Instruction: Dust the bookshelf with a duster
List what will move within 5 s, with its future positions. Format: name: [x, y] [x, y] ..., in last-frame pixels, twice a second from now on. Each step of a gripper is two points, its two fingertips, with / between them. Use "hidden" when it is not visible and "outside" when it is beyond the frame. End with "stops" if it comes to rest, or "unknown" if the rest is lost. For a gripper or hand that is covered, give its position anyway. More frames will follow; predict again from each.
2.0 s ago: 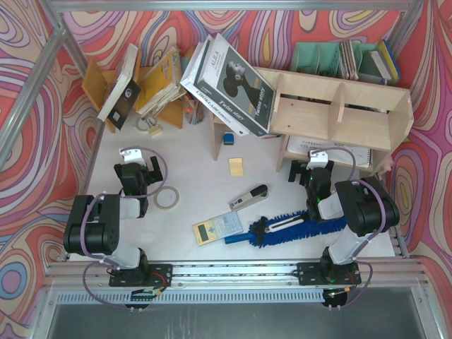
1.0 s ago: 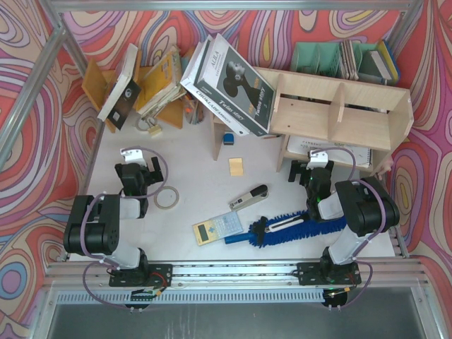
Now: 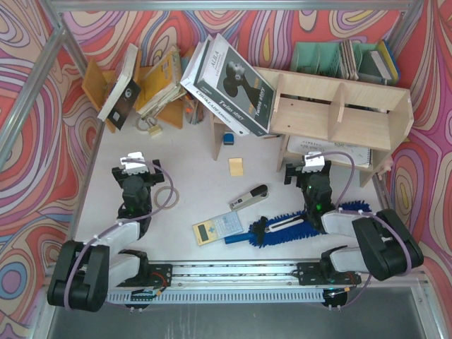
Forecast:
robot's left gripper: [129, 167]/[153, 163] [131, 167]/[157, 162] [127, 178]/[147, 164] [122, 184]/[136, 165] [136, 185]/[154, 168] [148, 185]/[168, 175] [150, 180]/[171, 172] stops
robot's right gripper: [289, 165]/[313, 163] [281, 175]/[305, 171] [278, 176]/[302, 171] [271, 177]/[292, 175] [254, 195]/[275, 193] [241, 225]/[262, 221] [248, 228]/[264, 228] [251, 228]/[263, 229] [248, 225]/[257, 225] [250, 227]/[258, 227] [251, 228]/[259, 228]

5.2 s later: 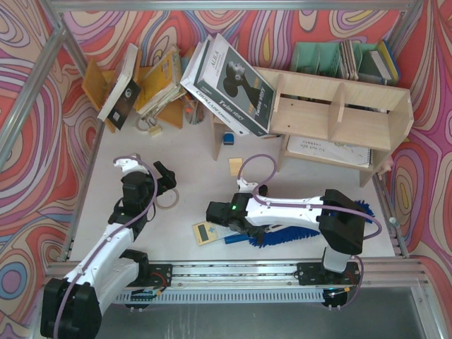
black T-shaped clip: [259, 230] [258, 229] [257, 228] [256, 221] [257, 213] [264, 209] [267, 209] stops
robot's right gripper: [252, 228]/[259, 228] [255, 227]/[258, 227] [258, 224]/[259, 224] [255, 215]/[257, 216] [262, 207]/[263, 207] [266, 204]/[268, 204] [265, 200]/[274, 205] [275, 204]/[285, 211] [283, 217]/[292, 224] [282, 220]/[291, 227] [282, 220]/[290, 227]

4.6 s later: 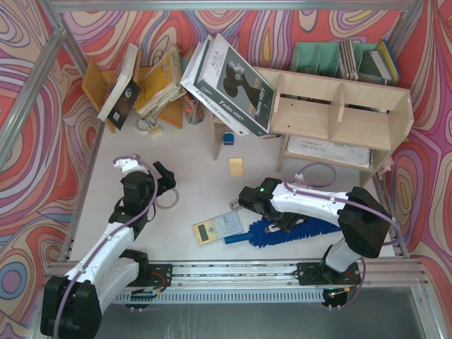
white and black utility knife: [287, 222] [287, 223] [288, 224] [288, 224] [289, 223] [288, 217] [289, 209] stops
robot's right gripper: [282, 220]/[291, 227] [281, 220]/[290, 227] [283, 222]/[292, 229] [284, 223]/[291, 228] [286, 222]/[291, 226] [285, 215]/[290, 219] [285, 204]/[290, 209] [285, 199]/[291, 204] [285, 197]/[294, 206] [296, 209]/[307, 222] [299, 222]/[311, 239]

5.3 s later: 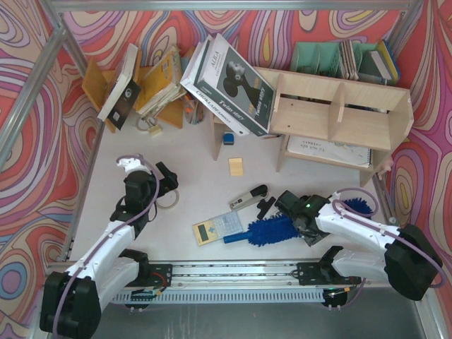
blue fluffy duster: [302, 223] [303, 222] [305, 218] [310, 214] [313, 210] [315, 205] [317, 201] [317, 198] [316, 196] [321, 196] [324, 170]
robot's left gripper: [154, 183]/[174, 174] [189, 175]/[211, 173] [207, 176]/[230, 183] [225, 184]/[247, 199] [233, 197]/[251, 218] [239, 212]/[252, 234] [239, 211]/[250, 228] [240, 217]/[246, 226] [243, 223]/[246, 230] [243, 228]/[246, 234] [239, 222]/[243, 228]
robot's right gripper: [296, 220]/[308, 236] [296, 220]/[304, 231] [299, 216]/[301, 220] [305, 213]/[307, 216] [309, 205]/[311, 209] [310, 202]/[311, 206] [310, 198]/[312, 201] [310, 196]/[312, 200] [309, 194]/[310, 198] [318, 178]/[328, 201] [313, 159]/[333, 168]

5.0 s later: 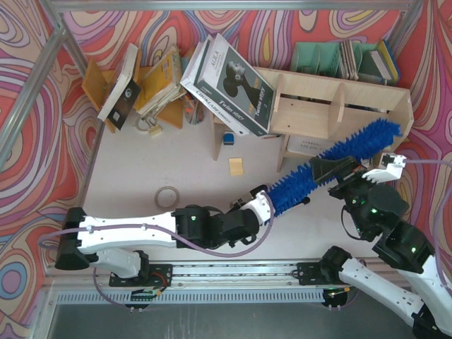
blue fluffy duster: [324, 172] [299, 101] [268, 79] [251, 79] [255, 95] [251, 92] [244, 83] [249, 86] [252, 89] [236, 70] [247, 79]
robot's left gripper: [239, 222]/[243, 229] [237, 188]/[244, 192] [229, 172]/[237, 174] [217, 172]/[225, 174] [226, 184]/[233, 186] [231, 191]/[238, 193] [212, 170]/[220, 171] [234, 183]/[242, 185] [225, 177]/[233, 179] [229, 176]/[237, 178] [233, 177]/[241, 178]
robot's right gripper: [313, 159]/[333, 169] [303, 172]/[326, 167] [284, 175]/[309, 174] [280, 177]/[305, 176] [274, 178]/[299, 176] [274, 178]/[299, 177] [275, 181]/[299, 181] stops

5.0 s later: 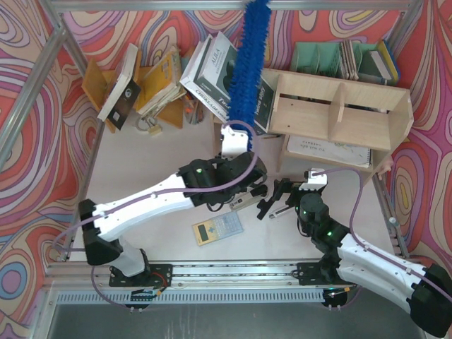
blue fluffy duster: [248, 80] [254, 83] [245, 76] [235, 71] [267, 94] [255, 89] [253, 89] [252, 90] [260, 99] [265, 102] [246, 81]
robot's left gripper: [232, 176]/[240, 177] [239, 176]/[247, 176] [246, 181]/[253, 181] [232, 170]/[240, 170] [249, 184]/[257, 186] [226, 183]/[233, 185] [202, 172]/[210, 174] [197, 160]/[204, 162] [206, 162]/[212, 165] [212, 165]/[218, 168] [187, 147]/[194, 149]

